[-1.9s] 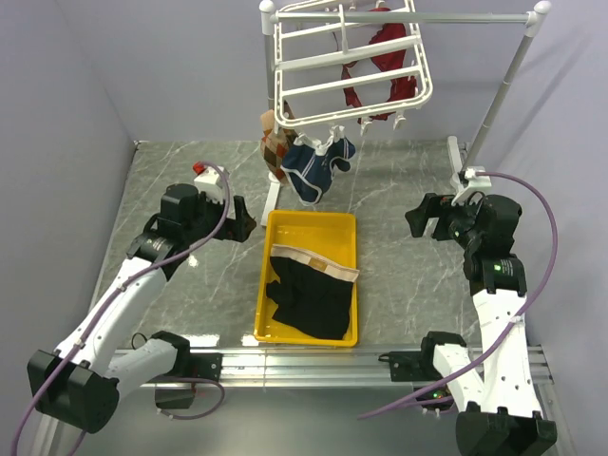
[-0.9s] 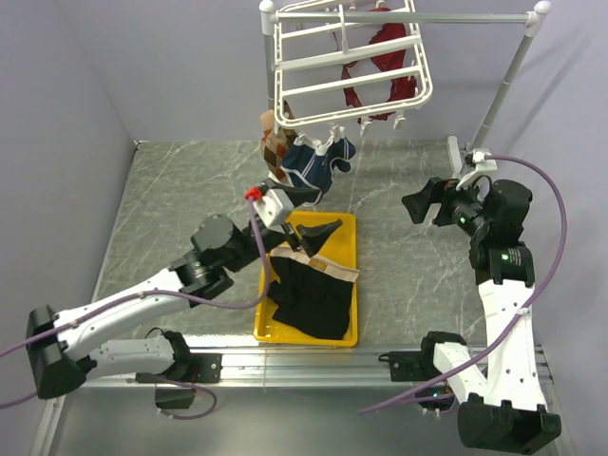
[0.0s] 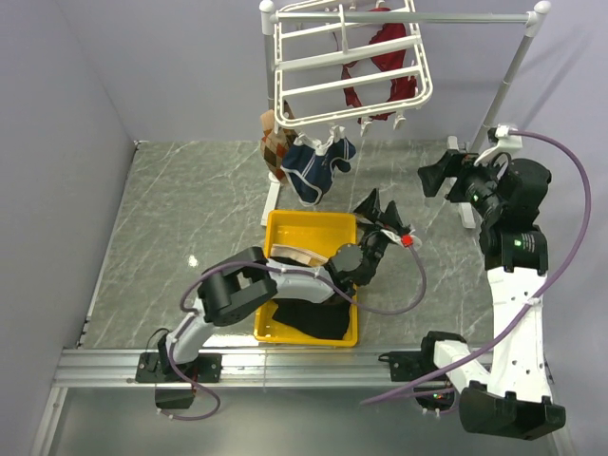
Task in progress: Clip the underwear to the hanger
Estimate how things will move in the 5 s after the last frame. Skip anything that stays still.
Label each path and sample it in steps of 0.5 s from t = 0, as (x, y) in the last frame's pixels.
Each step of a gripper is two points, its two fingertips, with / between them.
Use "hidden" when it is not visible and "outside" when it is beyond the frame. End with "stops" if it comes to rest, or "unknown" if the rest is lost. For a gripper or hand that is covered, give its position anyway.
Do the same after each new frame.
navy underwear with white trim: (315, 169) (315, 169) (315, 169) (315, 169) (315, 169) (315, 169) (315, 169) (313, 168) (309, 168) (302, 166) (299, 162)
dark red underwear: (383, 66) (383, 66) (383, 66) (383, 66) (383, 66) (383, 66) (383, 66) (385, 69) (387, 74) (389, 78) (390, 81)
robot's left gripper: (378, 189)/(393, 201) (363, 160)/(378, 167) (359, 135)/(374, 140) (361, 136)/(375, 141) (359, 132)/(376, 138) (358, 127)/(376, 133) (363, 130)/(368, 132) (355, 133)/(360, 135) (353, 138)/(358, 140) (349, 137)/(354, 139) (348, 134)/(353, 136)
robot's right gripper: (421, 168)/(455, 170) (437, 151)/(472, 153) (432, 152)/(466, 153) (425, 155)/(457, 154) (428, 151)/(460, 151) (432, 148)/(464, 151) (421, 153)/(449, 151) (413, 146)/(431, 142) (393, 147)/(404, 140) (383, 145)/(390, 140) (369, 145)/(375, 140)

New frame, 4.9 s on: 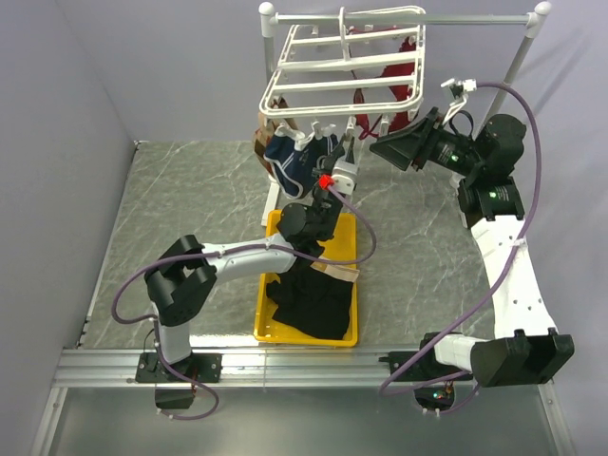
navy underwear with white trim: (299, 162) (296, 160) (297, 166) (301, 170) (301, 170) (303, 168) (309, 168) (317, 170) stops
dark red underwear: (389, 81) (390, 82) (390, 81) (390, 79) (389, 79) (388, 77) (386, 72) (382, 65) stops
robot's left gripper: (348, 135)/(354, 137) (351, 132)/(356, 134) (354, 136)/(359, 139) (357, 144)/(362, 146) (357, 145)/(361, 147) (357, 148)/(362, 151) (365, 157)/(365, 157) (354, 146)/(368, 154) (362, 131)/(378, 138) (363, 122)/(377, 127) (366, 123)/(372, 125)
robot's right gripper: (371, 145)/(377, 139) (361, 138)/(371, 129) (356, 145)/(367, 131) (359, 151)/(369, 132) (358, 158)/(369, 139) (360, 147)/(372, 131) (358, 151)/(372, 134) (372, 146)/(389, 130) (415, 114)/(435, 103) (419, 114)/(438, 104) (413, 118)/(427, 108)

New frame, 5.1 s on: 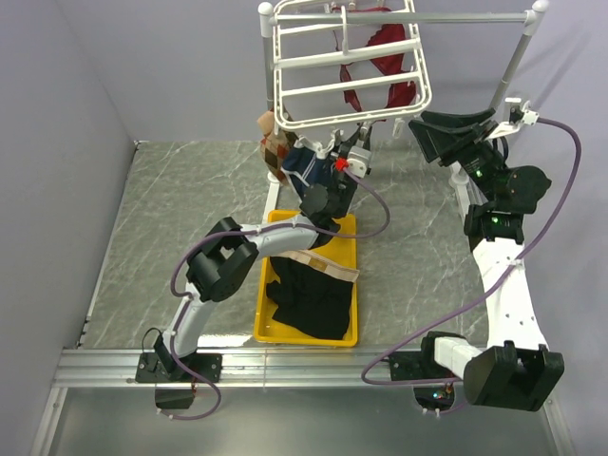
robot's left gripper: (366, 125)/(371, 127) (359, 120)/(365, 123) (364, 125)/(370, 128) (366, 128)/(371, 131) (366, 129)/(371, 132) (358, 130)/(374, 139) (361, 130)/(365, 133) (357, 128)/(361, 131) (357, 128)/(362, 131) (339, 129)/(360, 140) (304, 121)/(339, 147)
robot's right gripper: (411, 120)/(423, 111) (374, 138)/(380, 132) (359, 136)/(368, 125) (357, 133)/(365, 123) (352, 129)/(357, 124) (357, 118)/(357, 118) (356, 118)/(356, 118) (354, 122)/(358, 119) (355, 119)/(356, 118) (356, 118)/(356, 118) (358, 115)/(358, 115)

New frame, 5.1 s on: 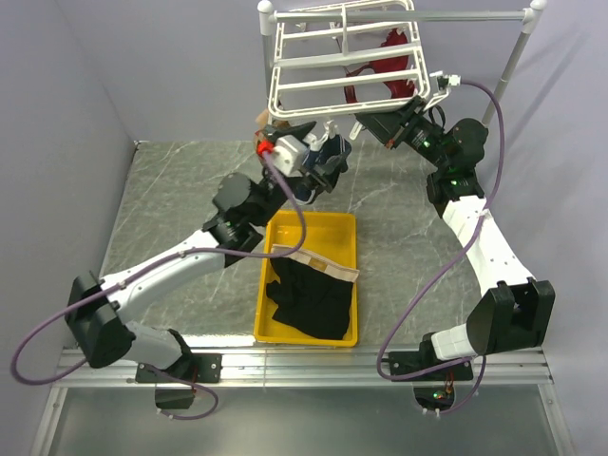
dark red underwear: (385, 69) (385, 69) (385, 69) (382, 66) (383, 67) (384, 67) (376, 66) (374, 65) (372, 65) (375, 65) (379, 67)
robot's left gripper: (316, 123)/(349, 148) (341, 115)/(363, 132) (357, 123)/(361, 127) (356, 123)/(360, 126) (356, 123)/(359, 126) (356, 122)/(360, 125) (352, 127)/(356, 131) stops
robot's right gripper: (358, 114)/(358, 114) (358, 113)/(358, 113) (357, 114)/(357, 114) (352, 114)/(358, 114) (357, 112)/(365, 114) (365, 111)/(373, 113) (360, 113)/(366, 116) (358, 117)/(364, 119) (355, 123)/(363, 123) (352, 122)/(359, 120) (351, 121)/(354, 120)

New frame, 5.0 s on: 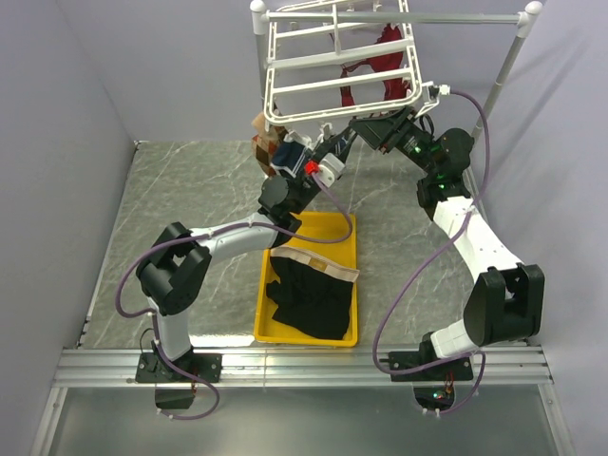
black underwear with beige waistband: (313, 291) (313, 291) (313, 291) (313, 291) (313, 291) (313, 291) (313, 291) (313, 291) (313, 291) (313, 290) (313, 278)
robot's left gripper: (354, 129)/(359, 133) (334, 132)/(356, 154) (336, 129)/(352, 145) (300, 141)/(323, 165) (266, 216)/(282, 238) (270, 225)/(281, 251) (280, 223)/(283, 248) (286, 232)/(287, 254) (282, 246)/(281, 262) (285, 249)/(285, 250) (291, 245)/(291, 245)

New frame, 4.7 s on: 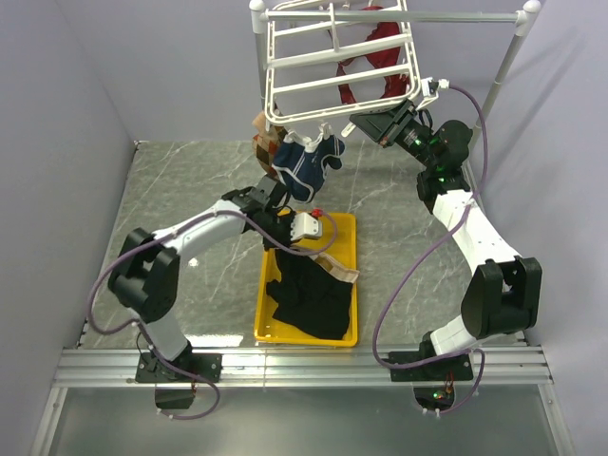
black underwear with beige waistband: (313, 290) (314, 269) (314, 247) (312, 255) (294, 260) (286, 282) (294, 303) (293, 277) (302, 269) (324, 232) (338, 203)
robot's left gripper: (288, 248)/(288, 248) (310, 212)/(310, 212) (327, 200)/(327, 200) (325, 206)/(325, 206) (284, 220)/(284, 220) (262, 261)/(262, 261) (292, 292)/(292, 292) (281, 225)/(281, 225) (286, 267)/(286, 267) (329, 210)/(329, 210) (347, 165)/(347, 165)

